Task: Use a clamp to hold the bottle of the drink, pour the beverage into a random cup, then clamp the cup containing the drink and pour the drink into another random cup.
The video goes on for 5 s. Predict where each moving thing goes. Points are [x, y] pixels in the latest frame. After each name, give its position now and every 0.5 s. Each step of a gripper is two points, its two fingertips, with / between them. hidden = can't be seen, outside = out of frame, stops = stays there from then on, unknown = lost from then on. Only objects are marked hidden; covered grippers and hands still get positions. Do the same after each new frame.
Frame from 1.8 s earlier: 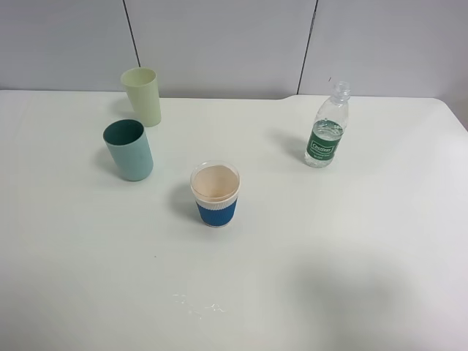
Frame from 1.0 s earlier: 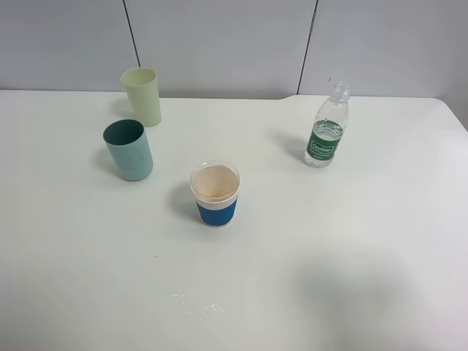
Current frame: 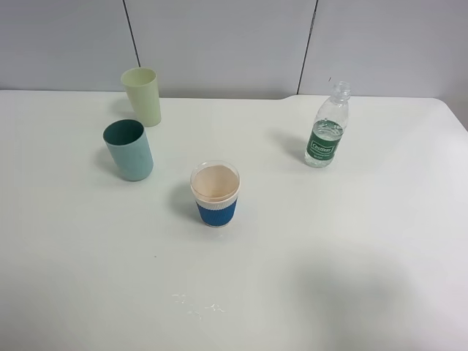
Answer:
black robot gripper: outside outside outside outside outside [461, 157]/[464, 150] [406, 148]/[409, 142] [356, 163]/[359, 157] [342, 169]/[346, 163] [335, 153]/[343, 146] [325, 147]/[346, 140]

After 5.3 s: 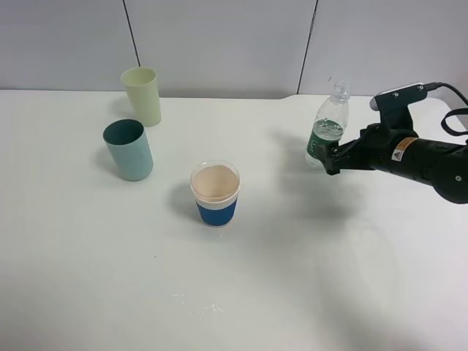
clear water bottle with green label: [327, 129] [327, 129] [327, 129] [329, 128] [329, 128] [322, 128] [306, 119] [282, 110] [265, 108] [248, 107] [246, 106]
black robot gripper: [317, 151]/[351, 143] [309, 150]/[354, 134] [307, 141]/[351, 126] [308, 134]/[346, 122] [310, 137]/[342, 128] [304, 138]/[336, 128] [288, 132]/[318, 118] [267, 127]/[292, 104] [255, 127]/[272, 96] [243, 127]/[252, 87] [247, 123]/[246, 85]

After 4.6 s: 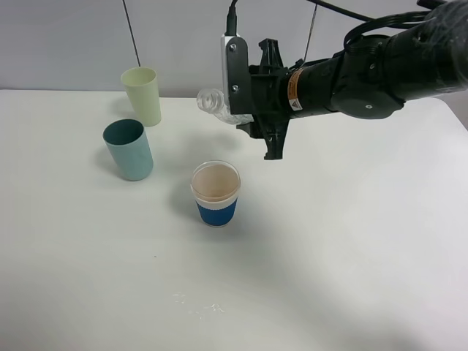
clear water bottle with green label: [246, 107] [246, 106] [245, 104] [244, 104] [243, 104] [242, 105] [239, 106] [238, 107] [237, 108] [234, 106] [232, 105]
black robot gripper: [241, 127]/[249, 86] [248, 123]/[246, 84] [254, 119]/[243, 82] [258, 116]/[240, 81] [258, 115]/[238, 81] [258, 113]/[236, 81] [255, 114]/[232, 83] [254, 113]/[230, 85] [255, 111]/[227, 89] [253, 107]/[223, 88] [251, 105]/[220, 87]

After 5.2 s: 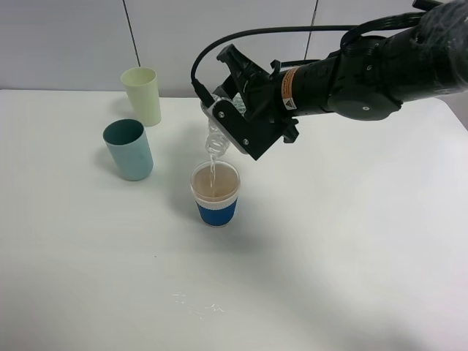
clear water bottle with green label: [232, 105] [231, 104] [232, 102] [234, 98] [231, 94] [226, 89] stops
black robot gripper: [251, 105]/[220, 87] [250, 103]/[218, 87] [250, 100]/[217, 87] [251, 95]/[217, 85] [248, 90]/[213, 79] [243, 84]/[209, 72] [243, 83]/[207, 75] [244, 82]/[207, 77] [244, 81]/[208, 76] [245, 80]/[209, 76] [244, 77]/[207, 74]

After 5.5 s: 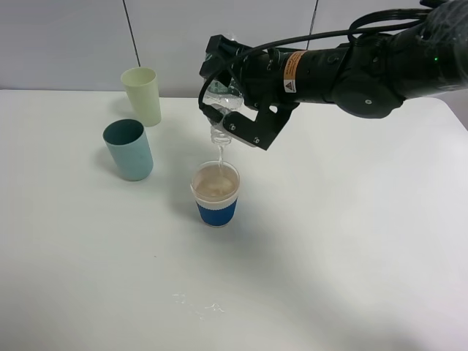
clear water bottle with green label: [224, 86] [220, 81] [221, 76] [223, 71] [225, 67] [239, 56] [284, 66] [304, 89] [301, 106] [296, 120] [292, 129]
black robot gripper: [241, 72]/[202, 72] [236, 66]/[196, 66] [231, 71]/[203, 60] [226, 79]/[212, 55] [221, 87]/[221, 50] [227, 80]/[250, 54] [264, 81]/[297, 68] [282, 99]/[315, 92] [280, 117]/[313, 110] [275, 132]/[310, 123] [269, 144]/[310, 129]

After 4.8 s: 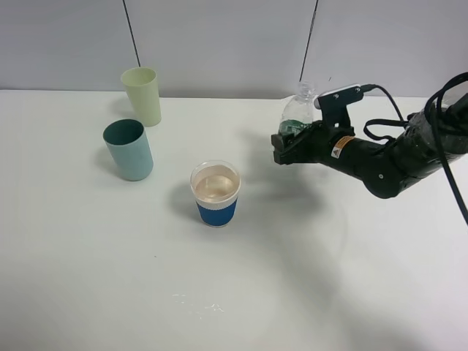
black robot gripper: [273, 140]/[308, 129] [271, 140]/[313, 123] [296, 100]/[327, 89] [340, 42]/[352, 34] outside outside outside outside outside outside outside

